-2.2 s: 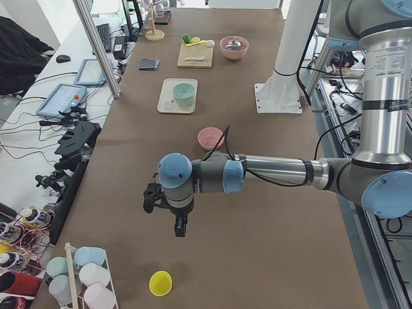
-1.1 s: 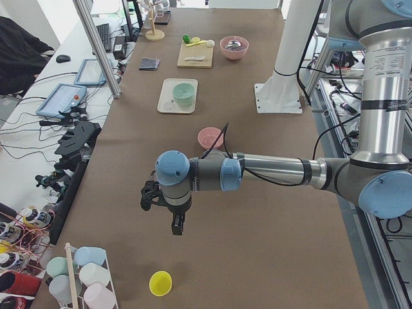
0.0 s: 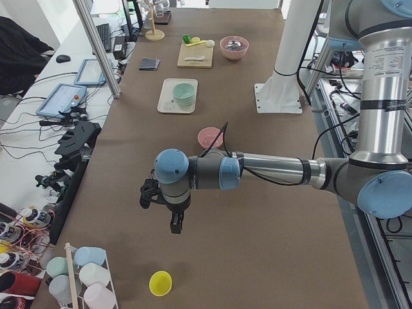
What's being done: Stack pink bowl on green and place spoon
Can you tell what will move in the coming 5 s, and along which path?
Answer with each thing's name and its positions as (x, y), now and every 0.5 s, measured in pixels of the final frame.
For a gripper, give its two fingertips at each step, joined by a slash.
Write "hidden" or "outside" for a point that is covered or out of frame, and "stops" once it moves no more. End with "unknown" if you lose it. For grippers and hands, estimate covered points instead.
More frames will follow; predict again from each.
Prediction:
small pink bowl: (210, 138) (210, 138) (210, 138) hidden hidden hidden hidden hidden hidden (208, 137) (203, 128)
robot's left gripper: (179, 228)/(183, 203) (179, 228)/(184, 203) (177, 223)/(181, 199) (166, 187)/(172, 166) (175, 166)/(179, 146) (176, 149)/(179, 131) (190, 146)/(191, 130) (204, 154)/(205, 138) (208, 156)/(208, 142) (208, 148)/(208, 146) (208, 137)/(208, 136)
robot's right gripper: (208, 5)/(209, 1) (208, 5)/(209, 1) (208, 5)/(209, 1) (207, 5)/(208, 1) (206, 5)/(207, 1) (205, 7)/(206, 3) (204, 8)/(204, 3) (203, 9)/(203, 4) (202, 9)/(202, 5) (200, 8)/(200, 4) (198, 8)/(198, 4)

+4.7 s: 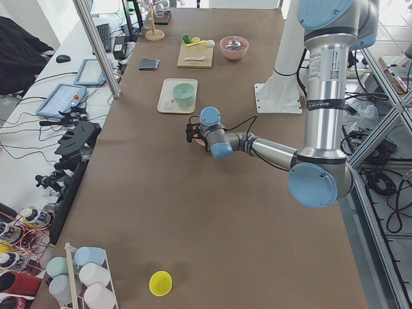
small pink bowl: (208, 137) (201, 123) (193, 110) (186, 96) (183, 92) (181, 88) (180, 88) (178, 85) (178, 83) (179, 85) (181, 87)
white spoon: (195, 59) (195, 59) (195, 59) (195, 59) (195, 59) (195, 59) (194, 58) (193, 54) (192, 50) (190, 49) (189, 47)
robot's left gripper: (208, 146)/(208, 145) (205, 130)/(205, 129) (193, 112)/(193, 111) (188, 102)/(188, 101) (185, 96)/(185, 96) (184, 95)/(184, 95) (183, 95)/(183, 95) (183, 92)/(183, 92) (180, 89)/(180, 89) (182, 90)/(182, 89) (183, 94)/(183, 93)
robot's right gripper: (199, 8)/(199, 4) (195, 9)/(196, 5) (190, 26)/(191, 20) (185, 44)/(186, 38) (189, 59)/(189, 52) (191, 61)/(191, 54) (191, 60)/(191, 57) (190, 57)/(190, 56) (187, 51)/(187, 51) stops

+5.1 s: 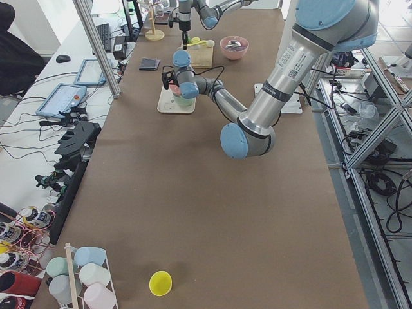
white spoon: (189, 47) (189, 47) (189, 47) (189, 47) (188, 47) (184, 48) (181, 55) (180, 66) (179, 76) (179, 82) (178, 86)
robot's left gripper: (183, 94)/(183, 94) (185, 95)/(185, 95) (186, 96)/(186, 96) (186, 96)/(185, 96) (186, 100)/(184, 90) (182, 100)/(179, 85) (177, 120)/(176, 105) (177, 131)/(177, 116) (177, 132)/(177, 117) (176, 133)/(176, 117) (163, 152)/(166, 136)
robot's right gripper: (185, 49)/(185, 49) (185, 49)/(185, 49) (185, 49)/(185, 49) (185, 49)/(185, 49) (185, 49)/(185, 49) (179, 48)/(179, 48) (175, 63)/(176, 62) (176, 76)/(176, 76) (175, 77)/(176, 76) (174, 74)/(179, 71) (179, 51)/(182, 46)

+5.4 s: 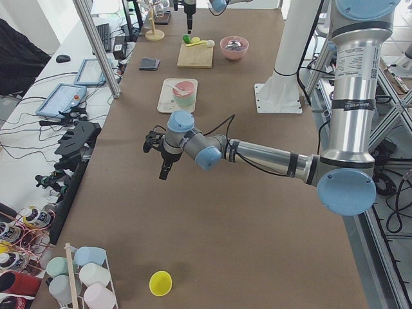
robot's left gripper: (163, 177)/(169, 160) (170, 197)/(176, 179) (175, 216)/(178, 196) (172, 221)/(173, 199) (173, 225)/(173, 202) (172, 226)/(173, 202) (172, 226)/(173, 203) (172, 226)/(173, 203) (170, 225)/(172, 202) (167, 223)/(169, 200) (166, 226)/(168, 203)
robot's right gripper: (189, 34)/(189, 26) (204, 13)/(203, 5) (213, 5)/outside (210, 5)/outside (207, 4)/outside stops

